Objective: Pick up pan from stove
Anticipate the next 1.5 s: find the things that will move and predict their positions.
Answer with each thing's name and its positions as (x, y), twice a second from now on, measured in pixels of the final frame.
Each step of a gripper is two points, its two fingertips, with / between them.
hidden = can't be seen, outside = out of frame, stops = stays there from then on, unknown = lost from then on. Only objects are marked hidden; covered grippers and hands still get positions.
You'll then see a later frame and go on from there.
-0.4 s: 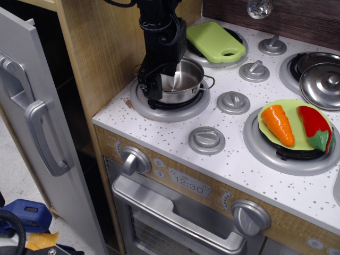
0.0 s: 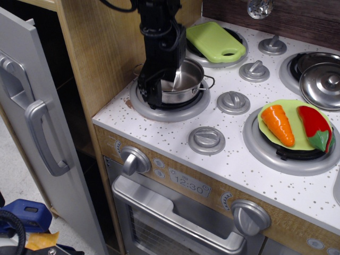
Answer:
black robot gripper: (156, 104)/(171, 82) (158, 107)/(170, 89) (160, 107)/(165, 99) (158, 102)/(162, 96)

